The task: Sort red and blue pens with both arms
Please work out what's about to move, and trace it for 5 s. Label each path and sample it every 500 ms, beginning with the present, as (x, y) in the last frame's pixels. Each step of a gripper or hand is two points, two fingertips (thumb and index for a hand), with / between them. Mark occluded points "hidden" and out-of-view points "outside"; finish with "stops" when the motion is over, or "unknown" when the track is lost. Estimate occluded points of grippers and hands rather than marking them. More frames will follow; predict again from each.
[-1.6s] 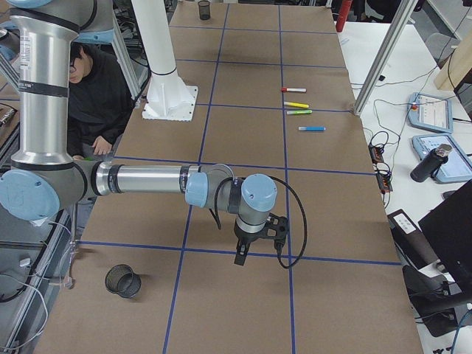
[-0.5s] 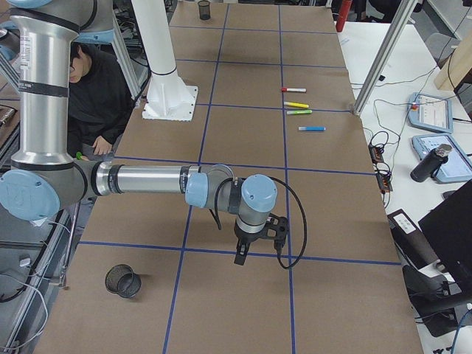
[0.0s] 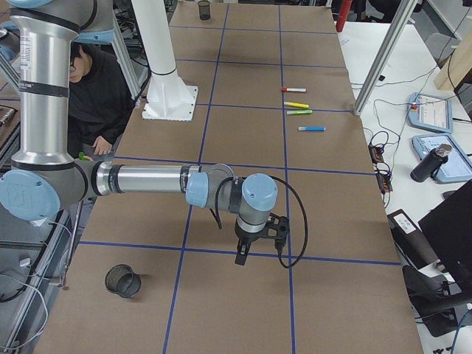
green-handled reacher tool: (77, 215) (80, 215) (81, 215) hidden hidden (92, 214) stops
hand on the left: (87, 160)/(83, 167) outside outside outside outside (104, 180)/(100, 190) (103, 181)/(98, 190) (102, 183)/(97, 191) (101, 186)/(97, 193) (100, 188)/(97, 195) (100, 190)/(97, 197)
robot's left gripper: outside/(261, 1) outside/(261, 1) outside (286, 0)/(284, 8) (294, 17)/(291, 25) (295, 48)/(294, 56) (297, 71)/(297, 80) (292, 84)/(292, 92) (289, 88)/(289, 95) stops
robot's right gripper: (246, 234)/(240, 259) (248, 233)/(242, 259) (271, 215)/(269, 240) (277, 200)/(279, 224) (292, 175)/(296, 196) (305, 153)/(310, 172) (306, 134)/(309, 151) (307, 132)/(310, 147) stops

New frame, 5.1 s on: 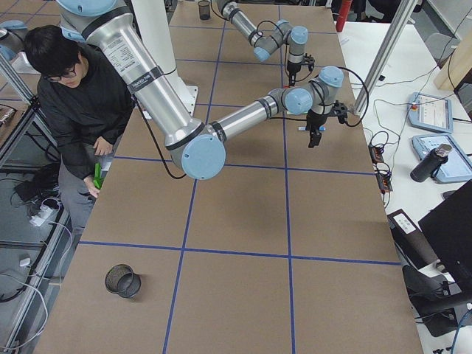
white pen with red cap: hidden hidden hidden (305, 44) (304, 39) (304, 34) (300, 30) (293, 23) (288, 15) stops
robot's left gripper: (290, 89)/(290, 90) (296, 77)/(296, 79) (300, 59)/(300, 60) (298, 41)/(298, 42) (297, 35)/(297, 37) (297, 35)/(297, 37) (294, 34)/(295, 36) (286, 25)/(286, 27) (281, 17)/(281, 19) stops
robot's right gripper: (307, 131)/(311, 147) (309, 129)/(312, 144) (311, 122)/(313, 136) (310, 114)/(312, 127) (307, 117)/(309, 129) (305, 121)/(307, 132) (305, 124)/(307, 133) stops

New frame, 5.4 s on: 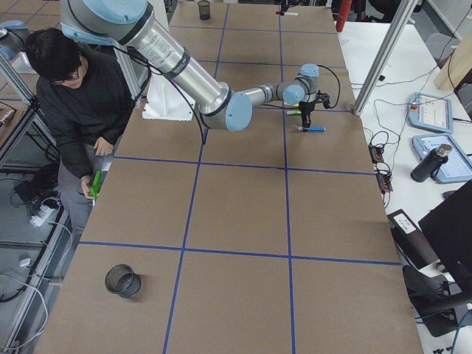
blue pen: (312, 128) (313, 128) (316, 127) (321, 125) (329, 134) (333, 151) (332, 174) (330, 197) (324, 199) (322, 198) (321, 197)
white pen with red cap: (287, 13) (287, 13) hidden hidden hidden hidden hidden hidden hidden hidden (204, 7)
robot's left gripper: (280, 16)/(281, 18) (280, 16)/(281, 18) (276, 13)/(277, 15) outside/(263, 1) outside outside outside outside outside outside outside/(196, 1)
robot's right gripper: (304, 127)/(305, 132) (304, 129)/(305, 131) (309, 122)/(310, 125) (313, 124)/(314, 126) (320, 134)/(322, 136) (331, 159)/(334, 160) (334, 185)/(338, 187) (321, 199)/(324, 201) (313, 198)/(315, 201) stops

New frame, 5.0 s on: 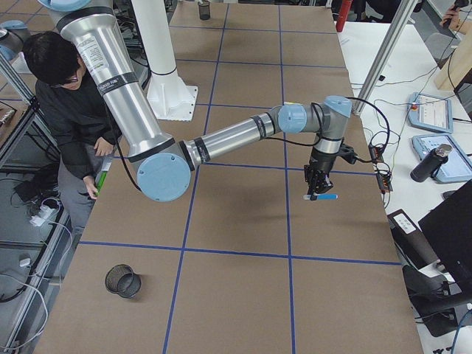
blue pen: (321, 197) (314, 202) (288, 223) (246, 241) (204, 260) (165, 269) (142, 265) hidden hidden hidden hidden
hand on the left: (97, 191)/(96, 199) (97, 191)/(96, 199) (97, 191)/(96, 199) (96, 193)/(94, 200) (95, 194)/(93, 201) (92, 195)/(90, 202) (88, 196)/(88, 203) outside outside outside outside
hand on the right: (94, 148)/(96, 156) (94, 148)/(96, 156) (94, 148)/(96, 156) (94, 148)/(96, 156) (94, 148)/(96, 156) (94, 148)/(96, 156) (93, 147)/(95, 155) (90, 144)/(91, 151) (86, 140)/(87, 148) (85, 140)/(86, 150) (85, 141)/(87, 152)
robot's left gripper: outside/(196, 1) outside outside outside outside outside outside stops
robot's right gripper: (310, 197)/(313, 200) (305, 199)/(308, 202) (278, 222)/(280, 226) (240, 255)/(241, 260) (189, 269)/(188, 274) (159, 258)/(157, 263) (128, 255)/(125, 260) (109, 254)/(106, 258) (104, 253)/(100, 258) (102, 254)/(98, 259) (111, 253)/(95, 274)

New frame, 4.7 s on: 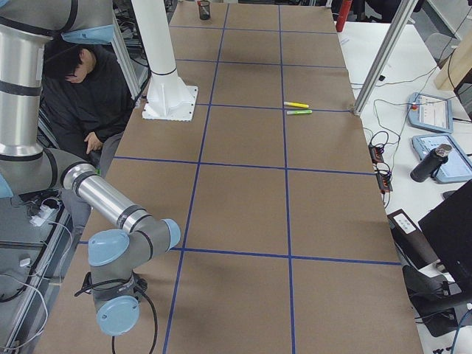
hand on the right: (85, 141)/(87, 153) (85, 141)/(86, 152) (85, 137)/(85, 146) (81, 99)/(79, 105) (80, 88)/(77, 94) (80, 81)/(75, 87) outside outside outside (85, 103)/(81, 110) (85, 103)/(80, 110)
robot's right gripper: (104, 253)/(96, 263) (122, 260)/(102, 287) (172, 280)/(151, 308) (243, 257)/(230, 286) (274, 239)/(266, 267) (278, 222)/(270, 247) (279, 214)/(273, 238) (278, 216)/(273, 240) (274, 222)/(271, 247) (273, 222)/(269, 247) (270, 220)/(266, 245)

